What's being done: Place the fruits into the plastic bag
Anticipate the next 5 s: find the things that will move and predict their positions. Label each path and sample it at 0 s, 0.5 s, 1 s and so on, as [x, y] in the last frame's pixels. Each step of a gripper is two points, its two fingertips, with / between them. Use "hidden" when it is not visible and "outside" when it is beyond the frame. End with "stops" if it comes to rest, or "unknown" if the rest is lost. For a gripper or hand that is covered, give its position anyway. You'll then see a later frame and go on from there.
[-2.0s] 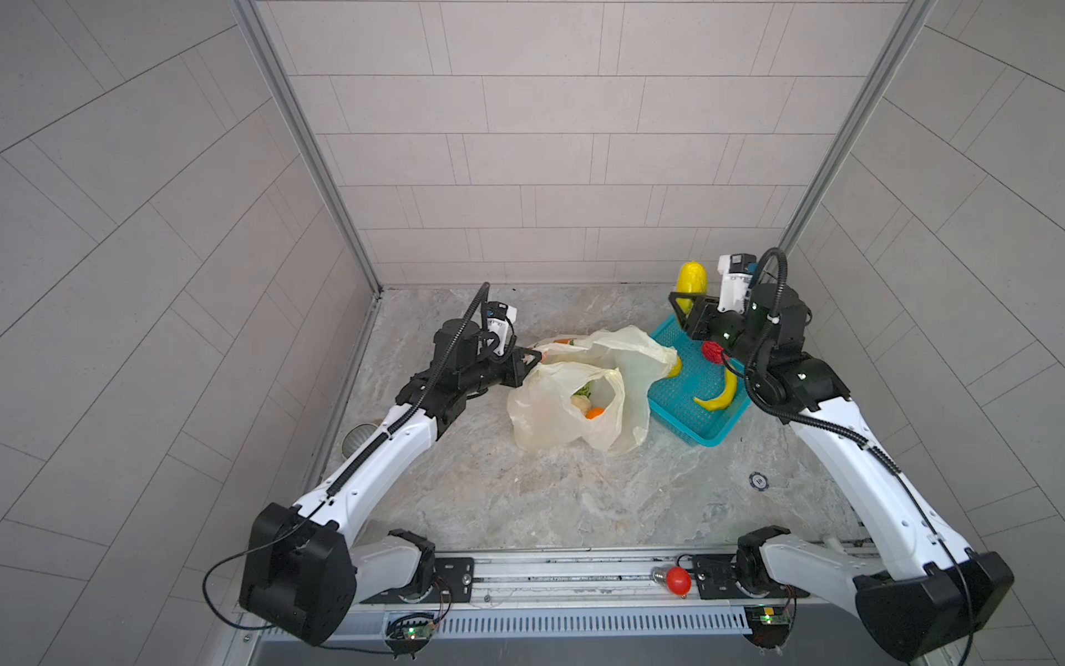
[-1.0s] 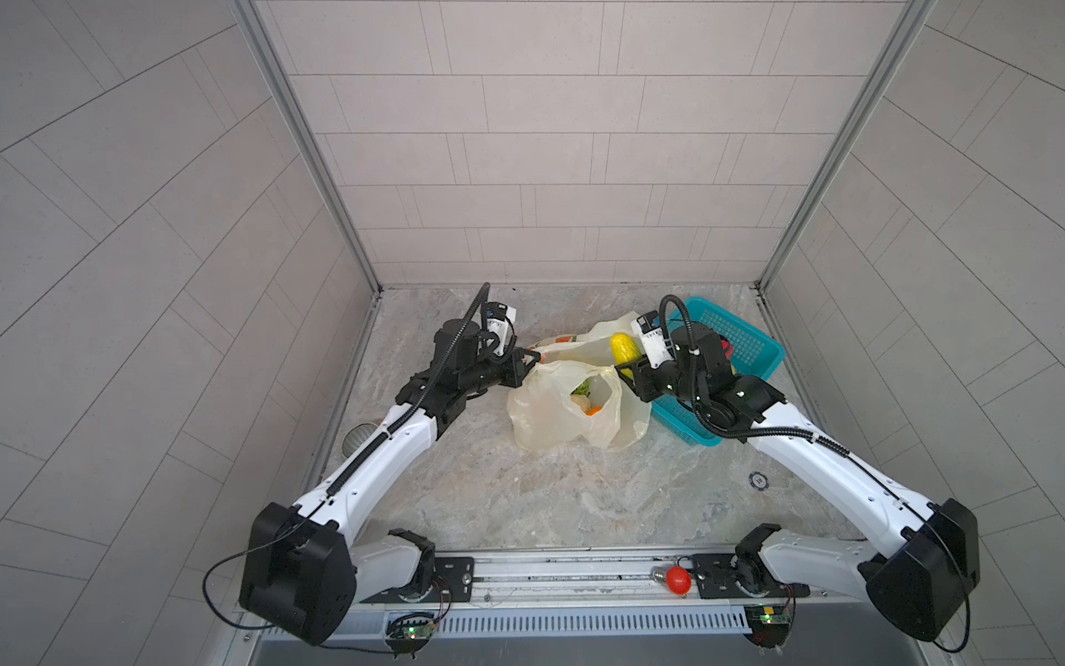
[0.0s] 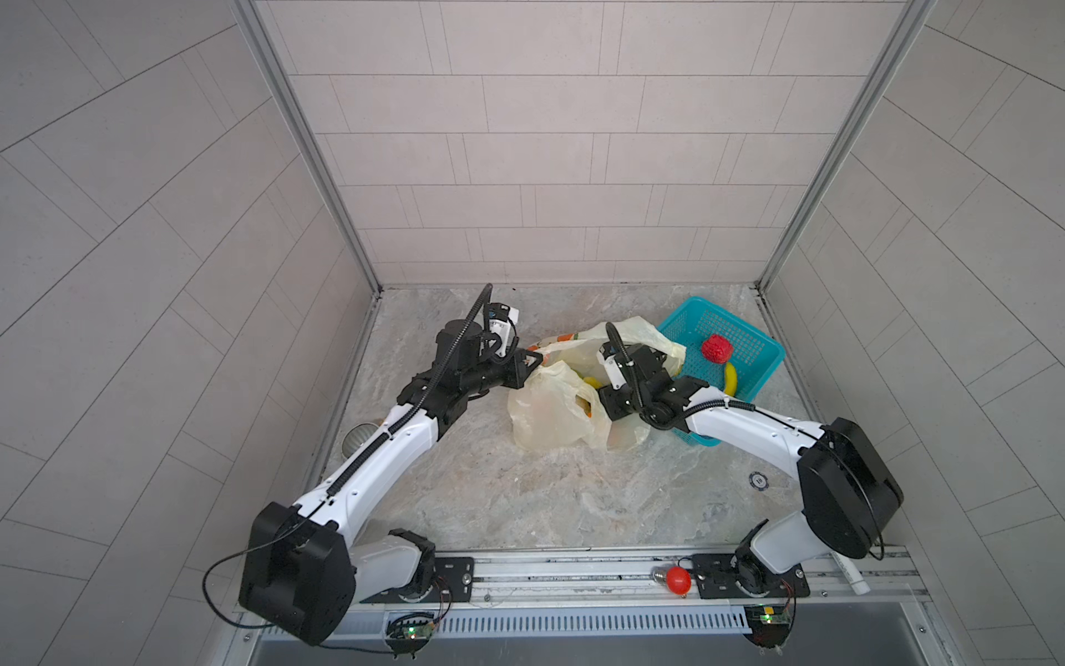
yellow lemon: hidden hidden [669, 361] hidden [669, 361] [669, 361] [671, 364] [672, 366] [668, 359] [630, 359] [592, 358]
right gripper: [589, 396]/[606, 385] [599, 385]/[616, 373] [594, 385]/[611, 365] [623, 350]/[645, 327] [674, 336]/[685, 320] [657, 349]/[675, 338] [660, 357]/[682, 363] [662, 360]/[682, 370] [659, 355]/[677, 362] [619, 360]/[636, 357] [579, 365]/[596, 353]

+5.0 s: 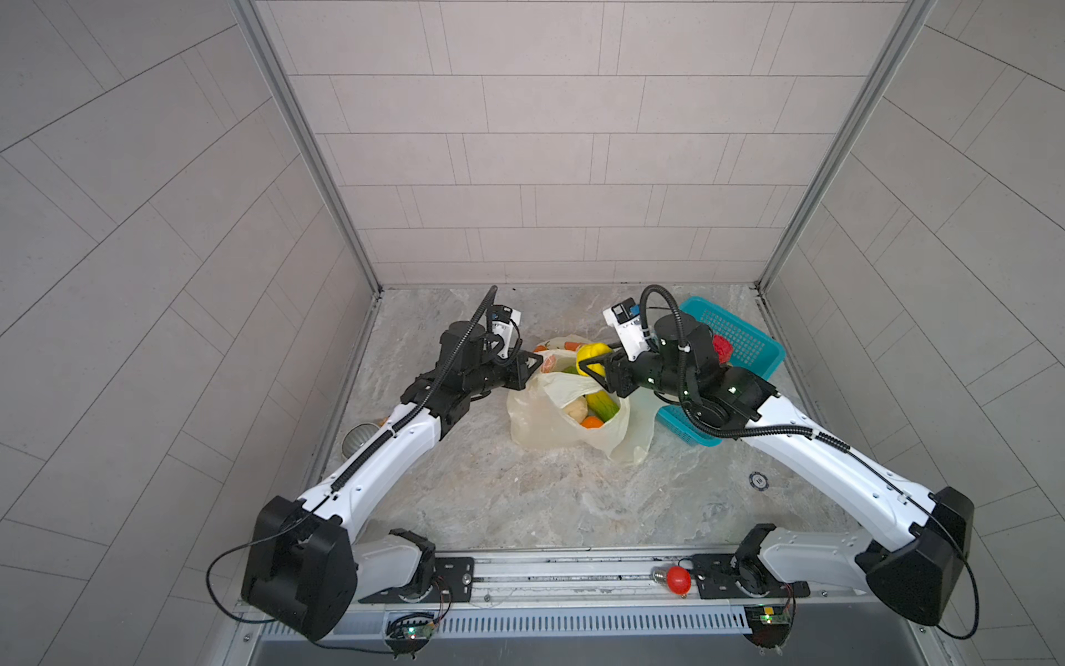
yellow lemon: [592, 358] [574, 400] [574, 403] [571, 445] hidden hidden hidden hidden hidden hidden hidden
right gripper: [579, 365]/[596, 353] [561, 408]/[581, 395] [569, 411]/[586, 400] [571, 440]/[592, 434] [583, 415]/[602, 410] [600, 387]/[614, 380] [621, 366]/[633, 359] [624, 362]/[642, 352] [660, 335]/[674, 318] [694, 329]/[712, 322] [698, 338]/[723, 345]

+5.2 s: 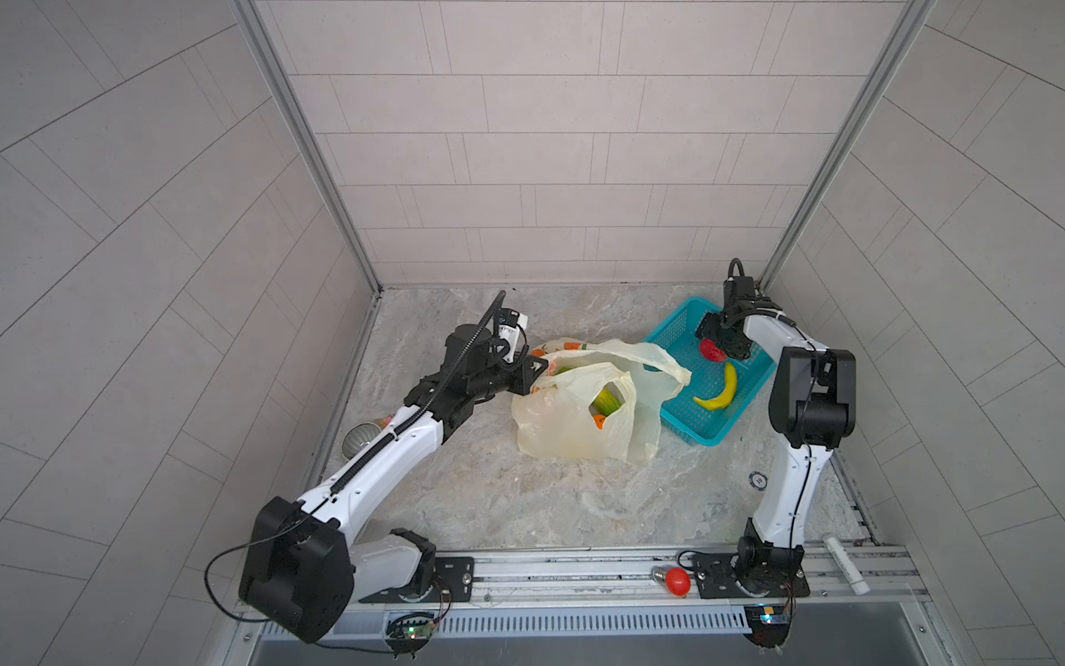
red apple: [714, 348] [711, 344] [679, 325] [609, 332] hidden hidden hidden [592, 424] hidden hidden hidden
right gripper: [699, 340]/[726, 351] [698, 339]/[720, 351] [665, 323]/[685, 328] [592, 340]/[614, 328] [578, 396]/[601, 388] [590, 426]/[615, 429] [586, 426]/[612, 427] [583, 421]/[610, 425] [595, 394]/[612, 396] [606, 381]/[620, 374] [610, 384]/[628, 375]

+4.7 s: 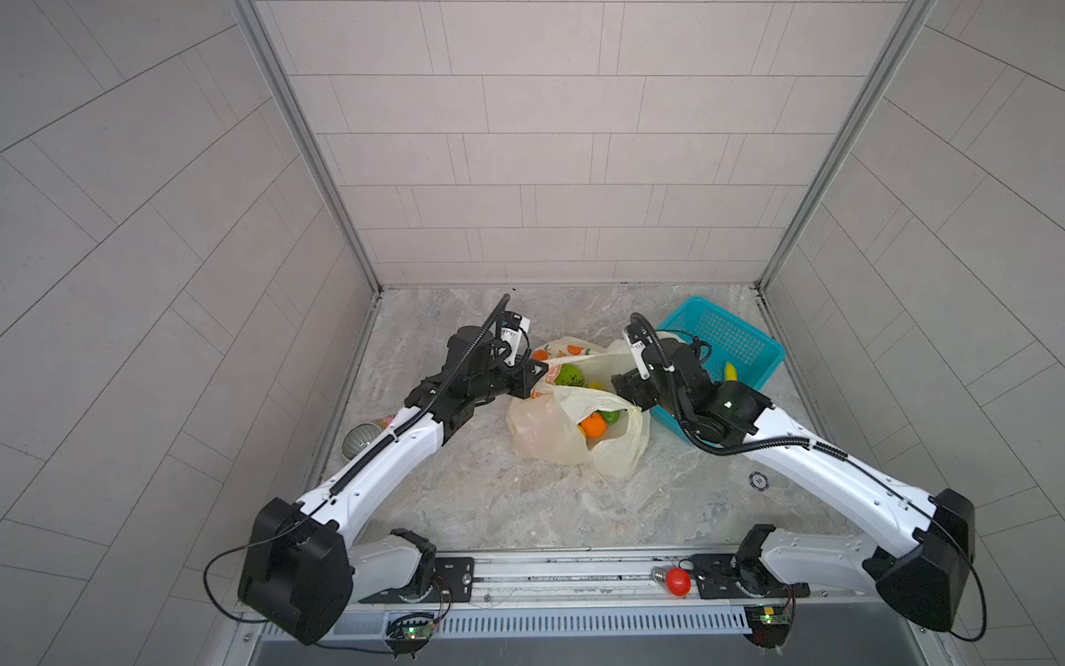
banana: [722, 393] hidden hidden hidden hidden [722, 393] [717, 392] [706, 388] [702, 382] [653, 317] [571, 347]
right gripper: [611, 381]/[624, 373] [610, 385]/[631, 376] [597, 387]/[627, 360] [589, 379]/[609, 353] [648, 371]/[667, 352] [689, 366]/[713, 362] [694, 370]/[728, 382] [693, 375]/[721, 387] [697, 374]/[713, 384] [643, 314]/[659, 313] [558, 345]/[576, 336]

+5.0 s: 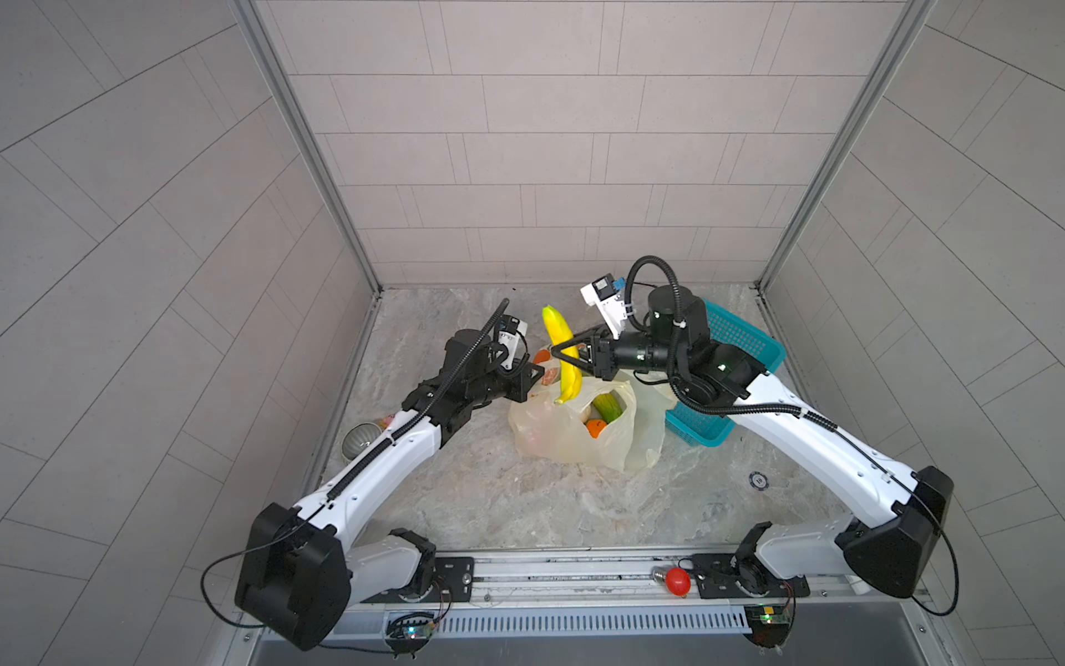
banana: [564, 353] [596, 372] [628, 390] [637, 405] [611, 413] hidden hidden hidden hidden hidden hidden
left gripper: [544, 366]/[544, 371] [545, 369]/[545, 374] [545, 371]/[545, 376] [546, 372]/[546, 377] [546, 369]/[546, 374] [540, 364]/[540, 369] [527, 355]/[527, 360] [522, 351]/[522, 356] [523, 352]/[523, 357] [524, 354]/[524, 359] [543, 371]/[543, 376]
right gripper: [551, 351]/[569, 341] [585, 368]/[602, 361] [619, 385]/[634, 380] [628, 398]/[643, 393] [600, 405]/[615, 399] [585, 394]/[603, 389] [602, 374]/[624, 367] [588, 403]/[610, 393] [579, 397]/[593, 389] [563, 352]/[570, 347] [582, 339]/[589, 336]

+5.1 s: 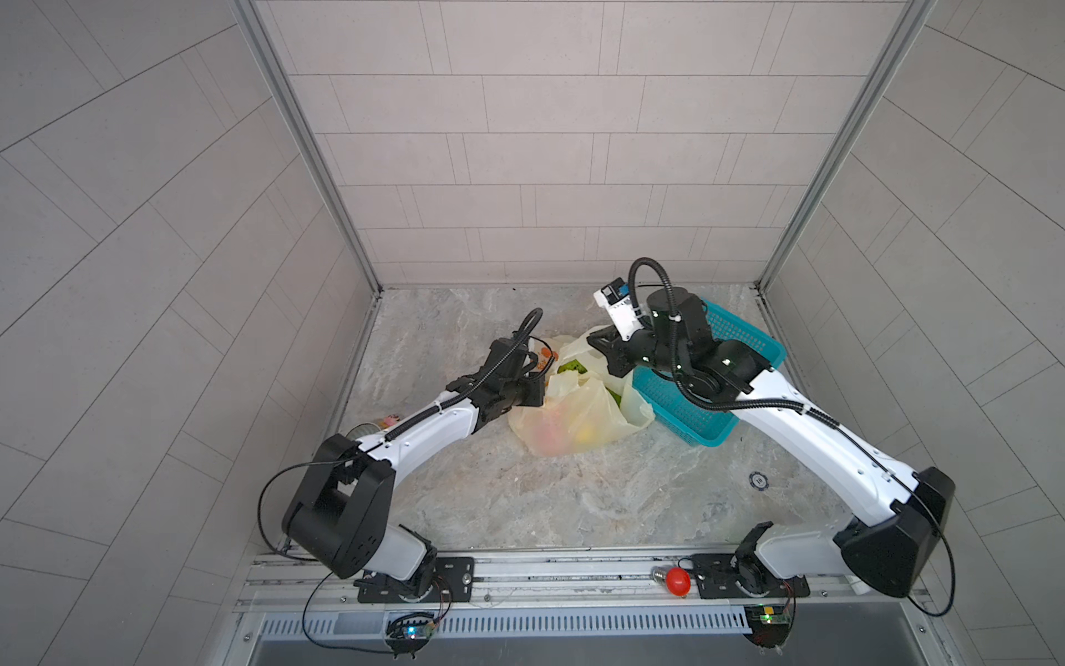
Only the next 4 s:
left gripper: [546, 373]/[546, 378] [539, 348]/[549, 351] [437, 379]/[472, 377] [394, 389]/[454, 384] [396, 390]/[466, 377] stops
right gripper: [586, 338]/[592, 335] [687, 328]/[694, 323] [703, 377]/[756, 387] [696, 385]/[765, 397] [686, 382]/[756, 392] stops

